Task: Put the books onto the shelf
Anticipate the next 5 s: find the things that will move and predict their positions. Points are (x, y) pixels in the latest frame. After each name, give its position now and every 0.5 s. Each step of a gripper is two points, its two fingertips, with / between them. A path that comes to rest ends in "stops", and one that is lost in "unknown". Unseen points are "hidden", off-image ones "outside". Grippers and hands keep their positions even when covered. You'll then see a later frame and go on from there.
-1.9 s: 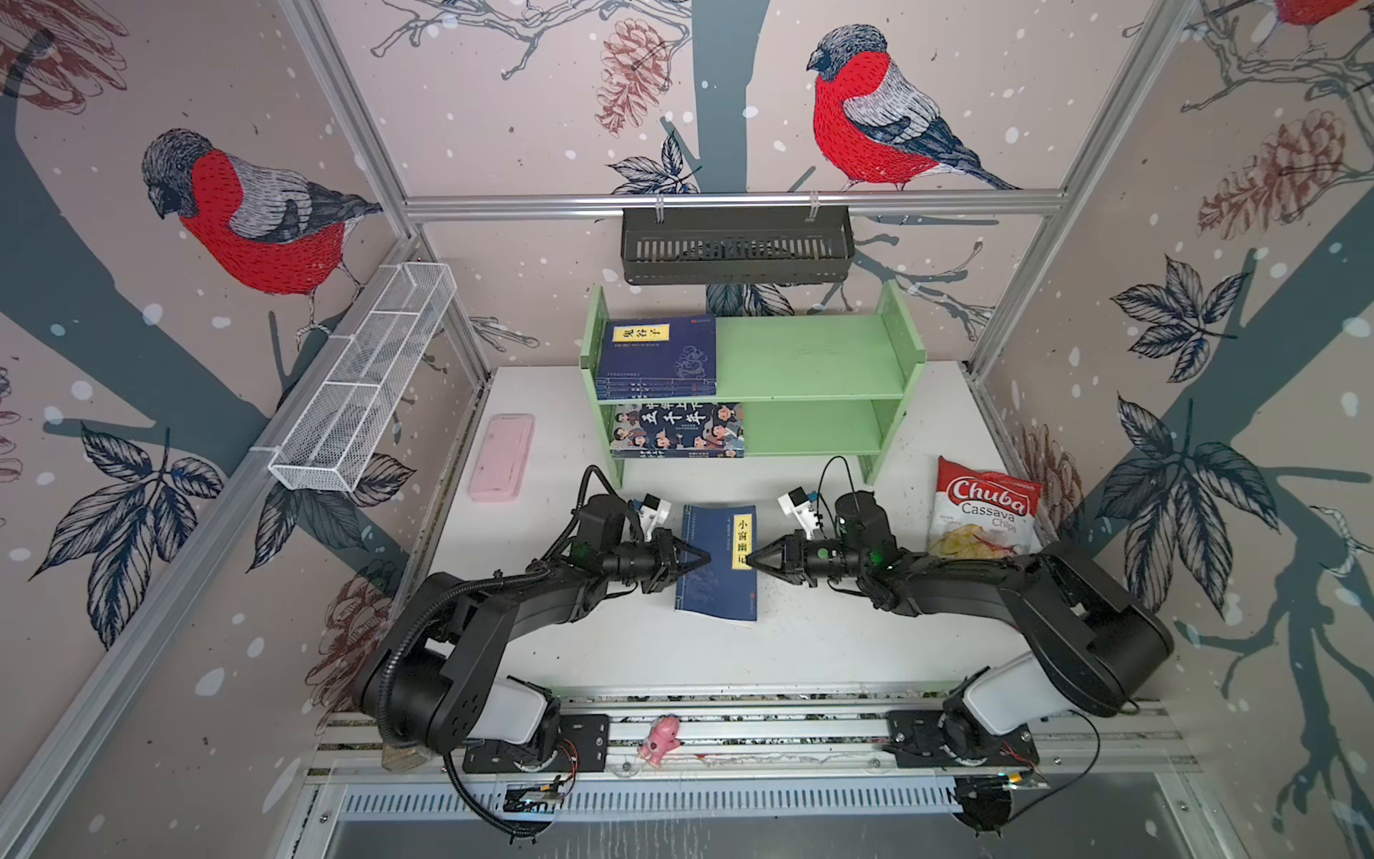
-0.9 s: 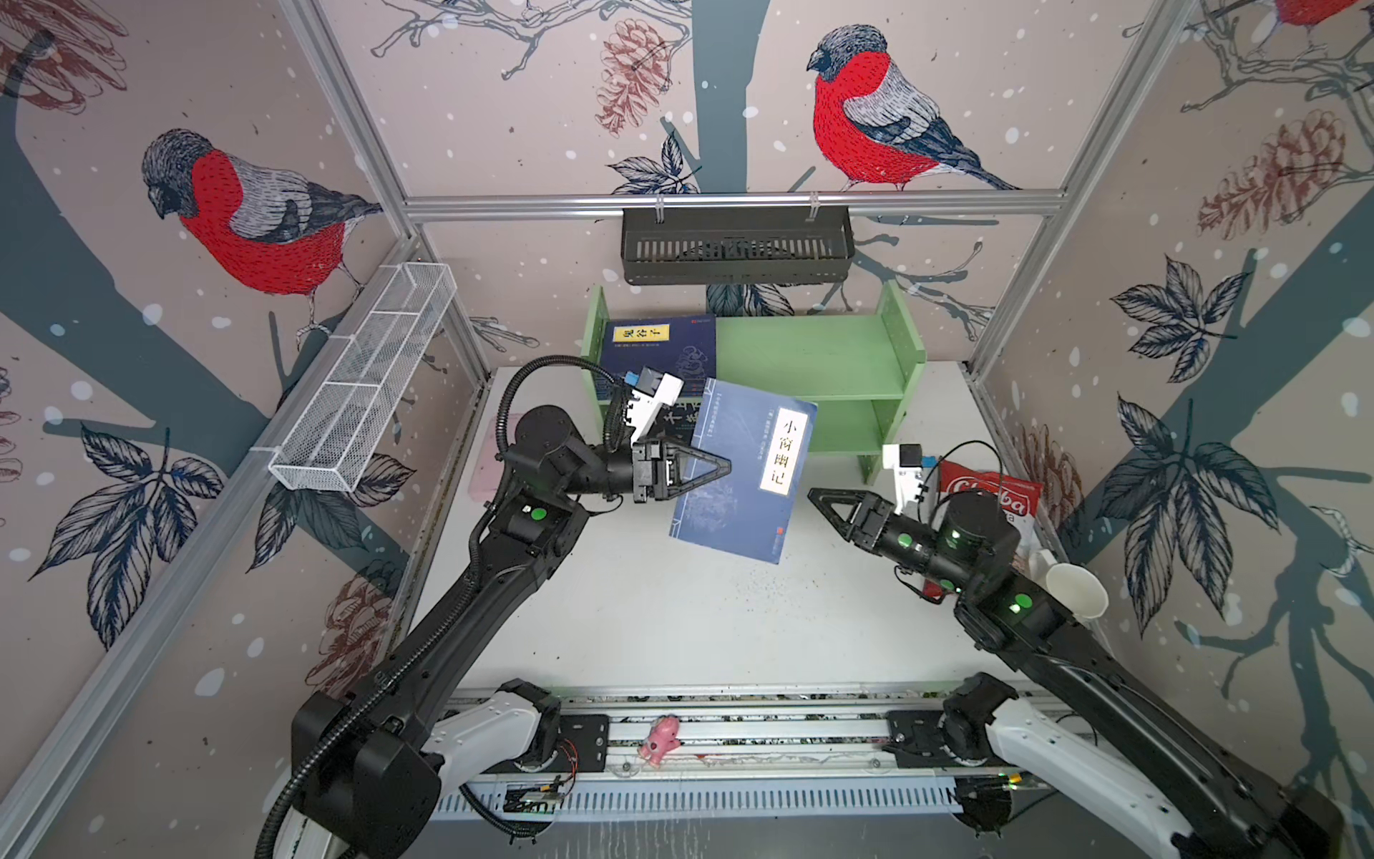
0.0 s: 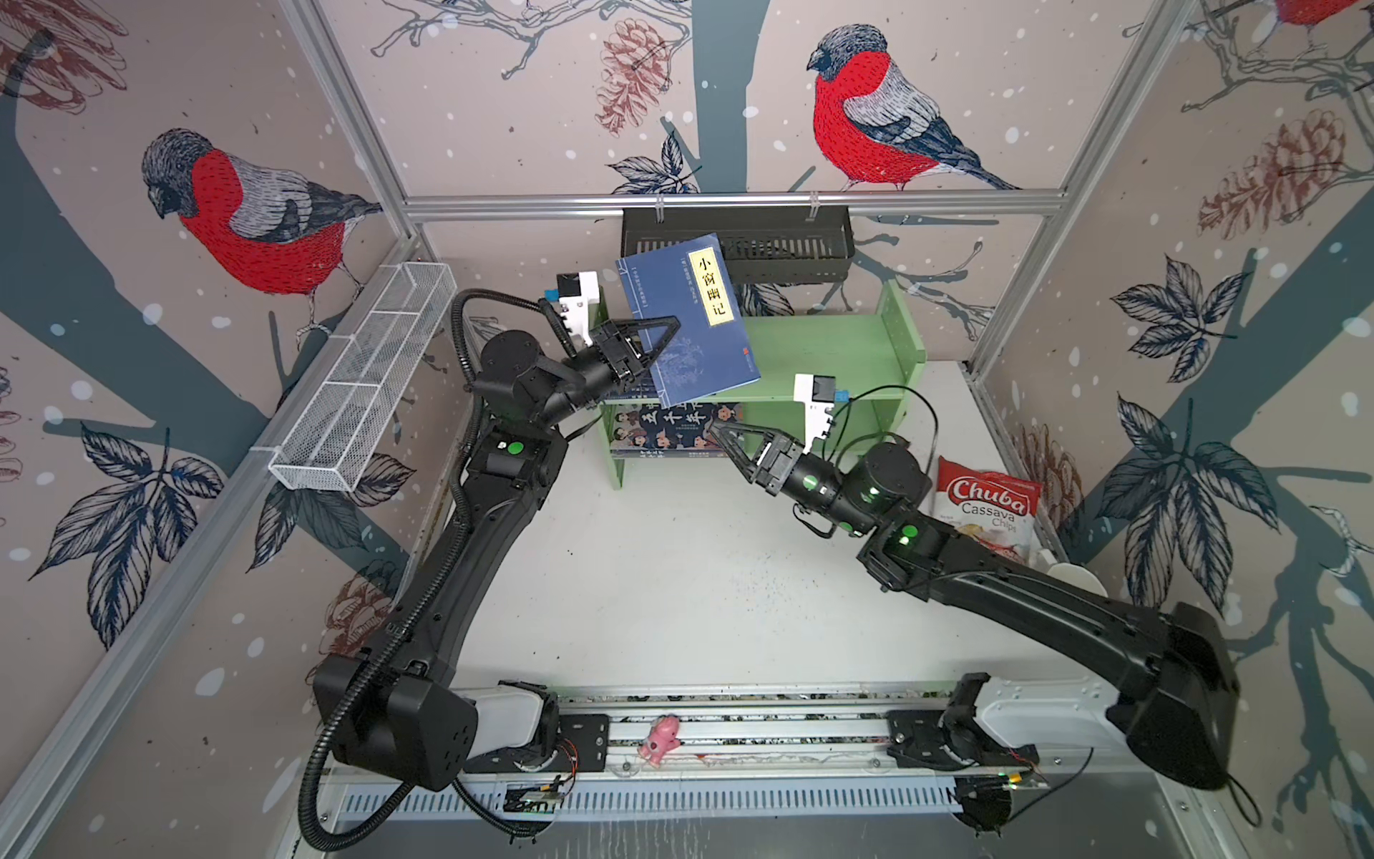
blue book with yellow label: (687, 320) (690, 327) (693, 328) (736, 343) (743, 387) (743, 403) (739, 407) (734, 408) (730, 406) (707, 374) (693, 356)
robot's left gripper: (675, 323)/(676, 321) (675, 329)/(676, 327) (670, 341)/(670, 332) (626, 344)/(620, 332) (653, 352)/(649, 352) (667, 370)/(657, 372) (664, 370)/(652, 371) (681, 379)/(672, 379) (679, 377)/(677, 377) (650, 344)/(649, 343) (643, 341)/(641, 339)
robot's right gripper: (718, 433)/(721, 430) (698, 390)/(700, 388) (699, 374)/(699, 374) (754, 387)/(754, 386) (773, 433)/(772, 431) (773, 449)/(772, 447) (793, 444)/(792, 442) (770, 444)/(769, 443) (764, 442)/(762, 438) (769, 435)/(767, 430) (753, 393)/(752, 391)

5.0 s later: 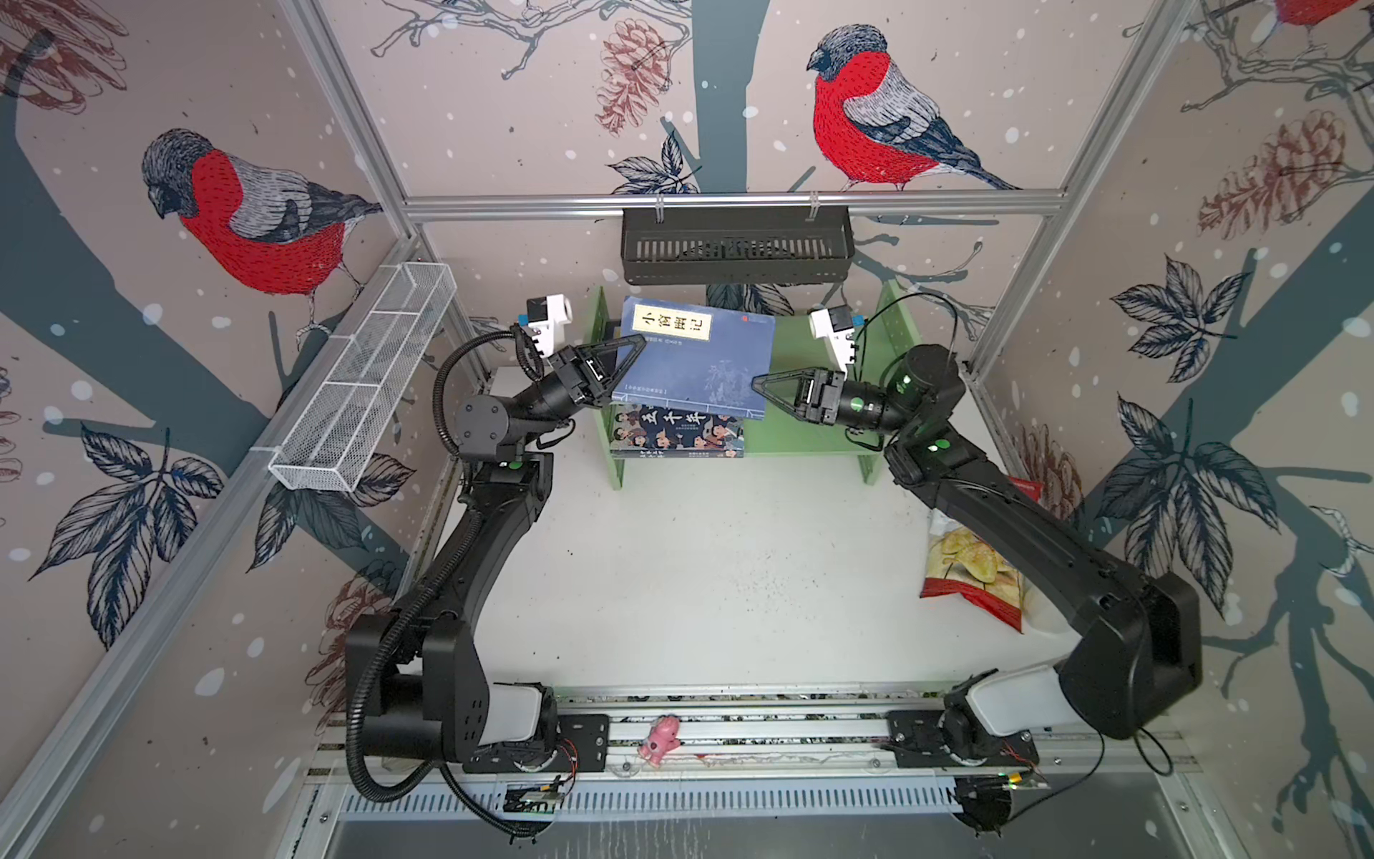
blue book with yellow label: (693, 356) (690, 356) (689, 354) (705, 339) (709, 332) (688, 333) (675, 336) (670, 340) stops
robot's left gripper: (643, 341)/(642, 339) (636, 336)/(635, 335) (638, 344)/(637, 342) (625, 349)/(623, 334) (588, 316)/(597, 306) (588, 304)/(596, 292) stops
robot's right gripper: (755, 395)/(753, 393) (740, 378)/(740, 378) (735, 375)/(735, 375) (752, 354)/(752, 354) (753, 343)/(753, 343) (730, 338)/(730, 339) (712, 336)/(713, 337) (712, 341)/(712, 342) (707, 347)/(708, 348) (710, 340)/(713, 345) (713, 341)/(720, 347)

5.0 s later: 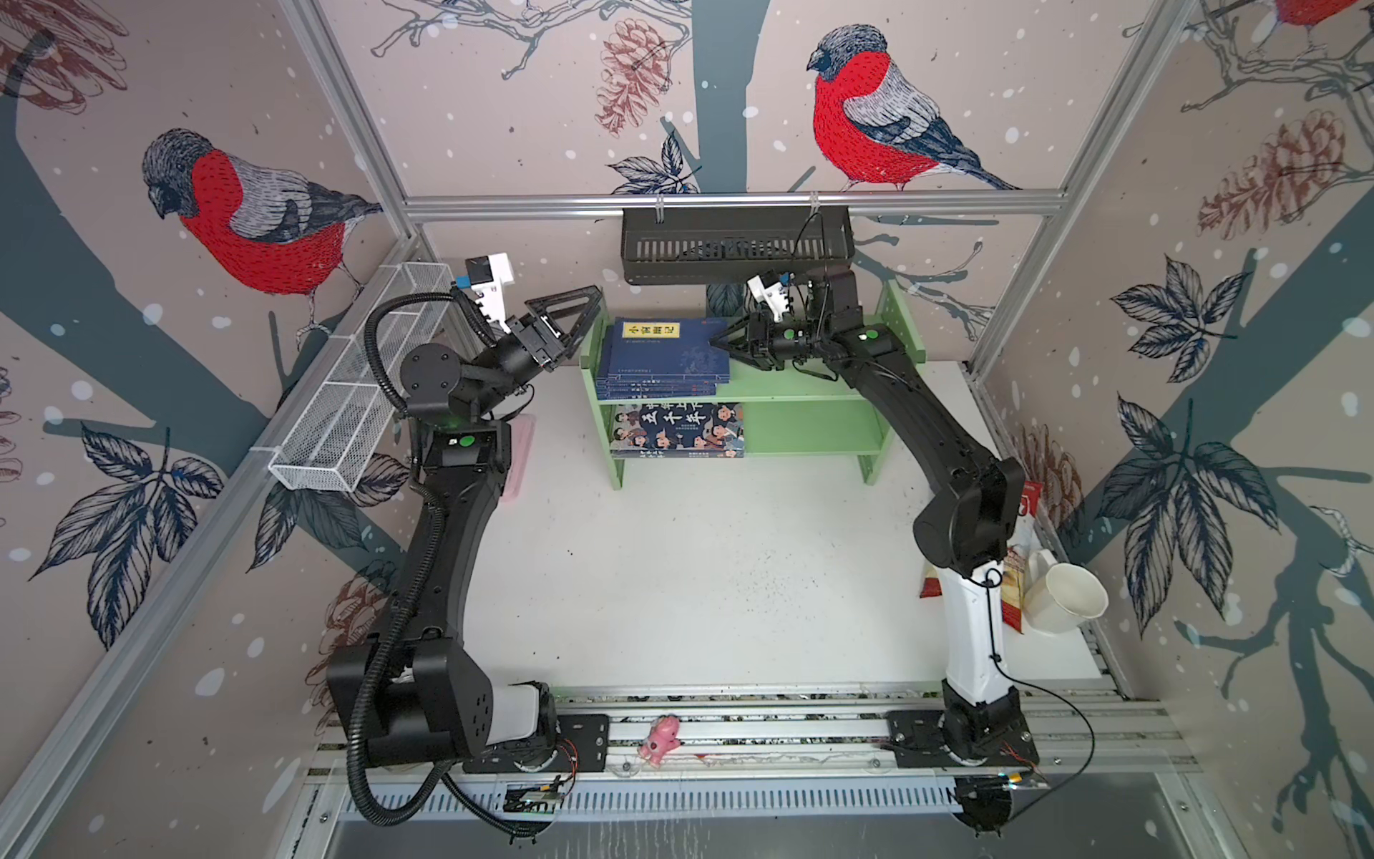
robot's left gripper: (596, 304)/(596, 291) (596, 305)/(596, 292) (596, 308)/(596, 295) (596, 309)/(597, 297) (597, 312)/(597, 299) (595, 324)/(611, 315) (569, 359)/(608, 363) (560, 395)/(600, 410) (555, 389)/(597, 404) (561, 385)/(601, 399) (562, 381)/(602, 393)

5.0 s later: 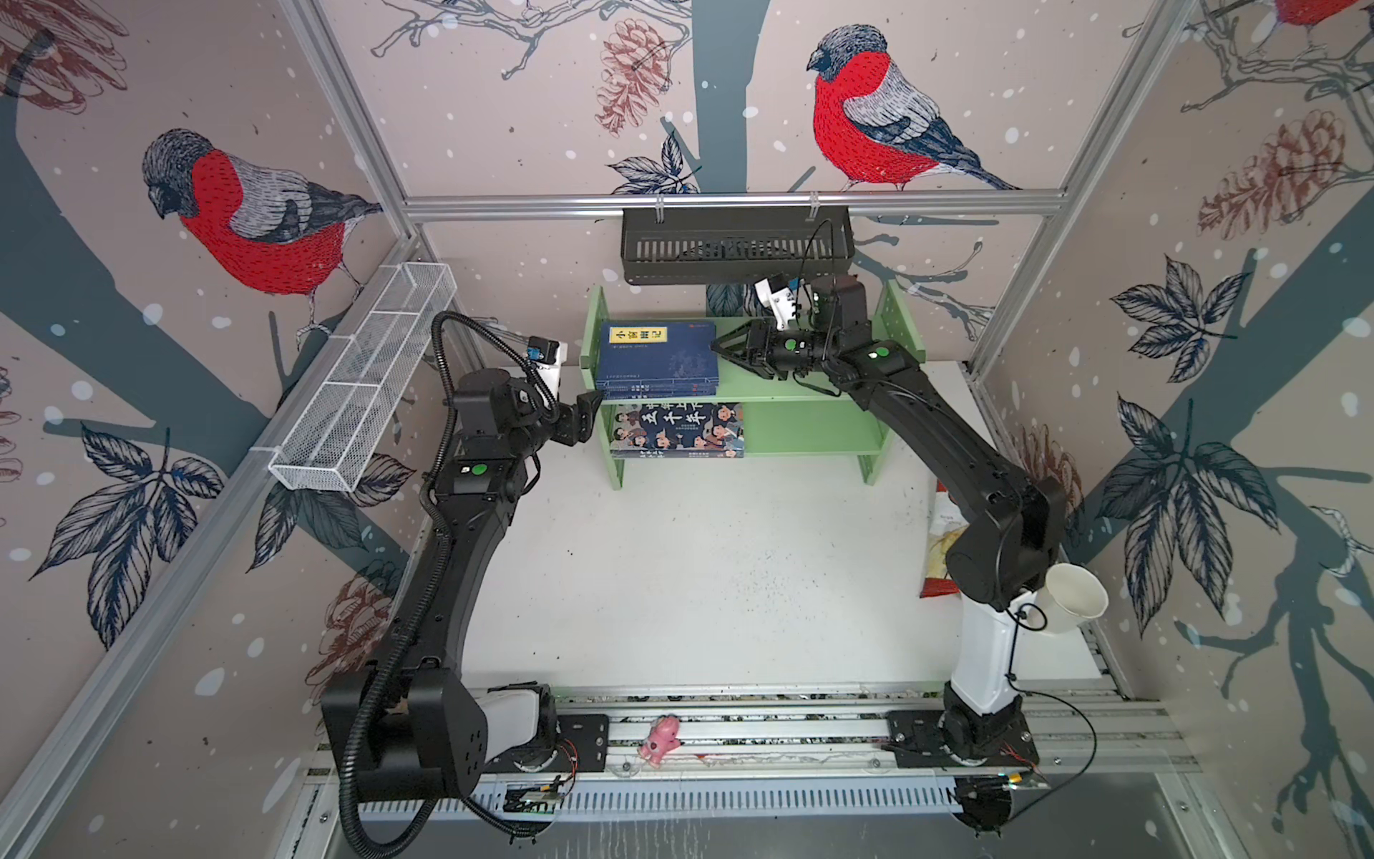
robot's right gripper: (713, 346)/(721, 352) (710, 347)/(719, 354) (709, 347)/(717, 353) (708, 343)/(715, 349) (704, 341)/(711, 347) (717, 328)/(724, 333) (697, 394)/(703, 394) (695, 385)/(703, 385) (695, 384)/(704, 384) (729, 364)/(737, 366) (716, 366)/(723, 368)

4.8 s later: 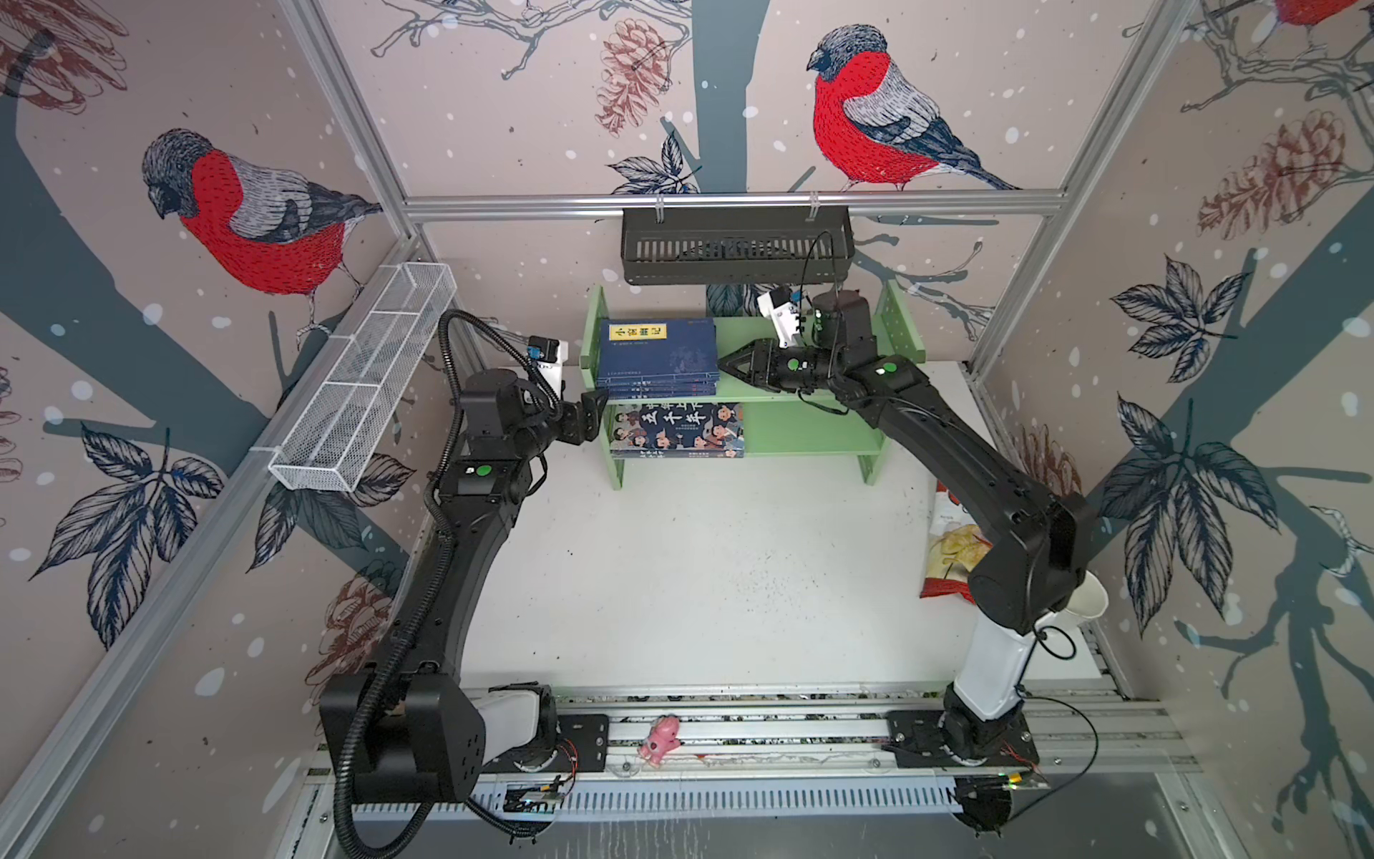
robot's right gripper: (719, 363)/(726, 366) (711, 367)/(718, 369) (707, 371)/(714, 372) (721, 357)/(729, 359) (742, 334)/(750, 337) (740, 332)/(747, 336) (718, 328)/(723, 331) (718, 329)/(721, 331) (727, 337)/(731, 339) (722, 339)/(726, 341) (733, 339)/(738, 341)

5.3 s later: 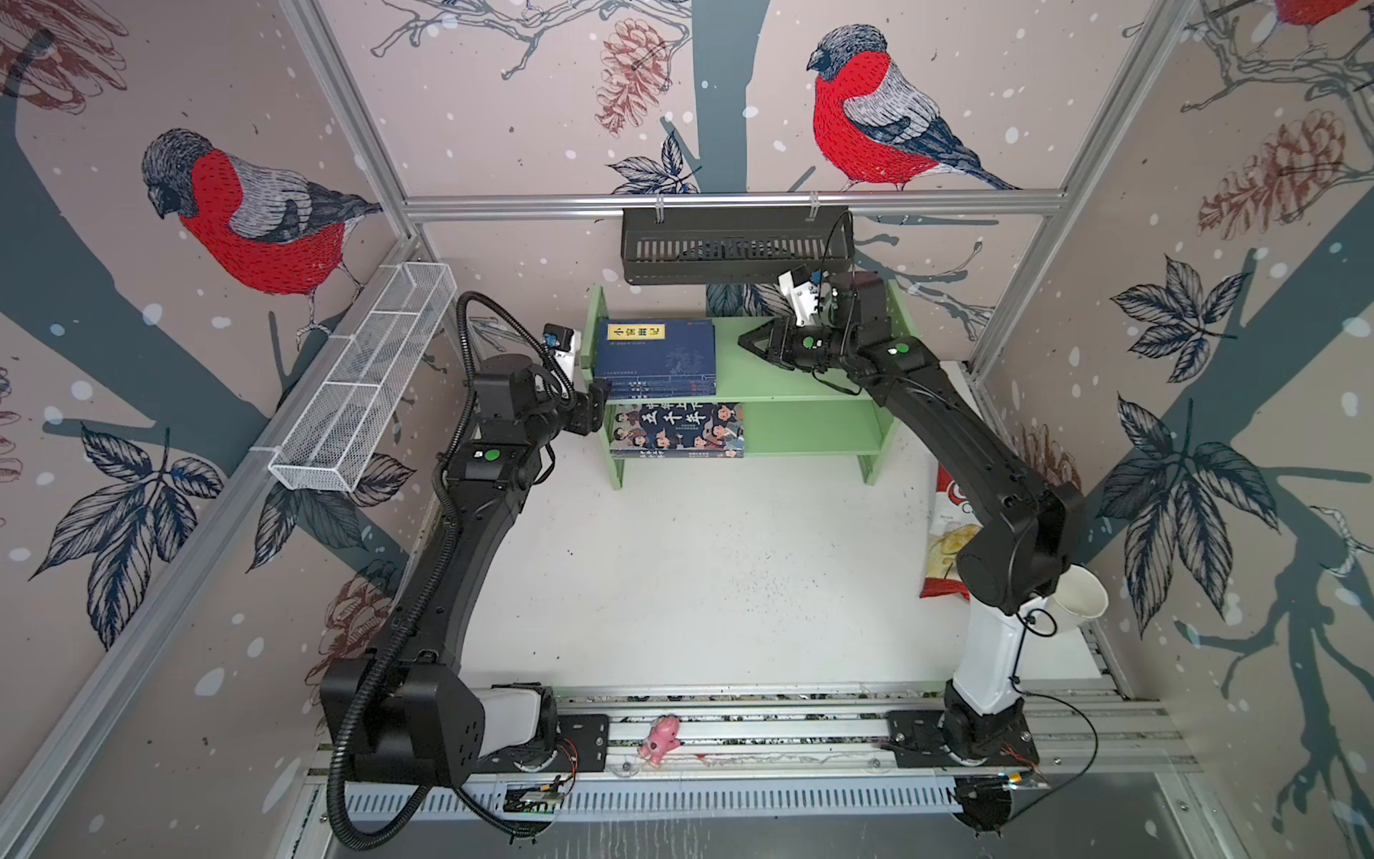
robot's left gripper: (569, 373)/(609, 384) (564, 373)/(607, 384) (556, 409)/(600, 419) (513, 436)/(567, 431) (535, 426)/(586, 424) (551, 393)/(599, 392) (558, 386)/(605, 386) (558, 386)/(605, 385) (554, 385)/(603, 384) (531, 456)/(589, 459) (536, 515)/(587, 514)
robot's right gripper: (739, 339)/(743, 341) (744, 339)/(750, 340) (731, 373)/(739, 372) (755, 413)/(777, 406) (734, 381)/(756, 374) (745, 388)/(767, 381) (750, 391)/(772, 384) (752, 393)/(774, 387) (754, 395)/(777, 388) (790, 437)/(835, 430) (896, 478)/(948, 484)

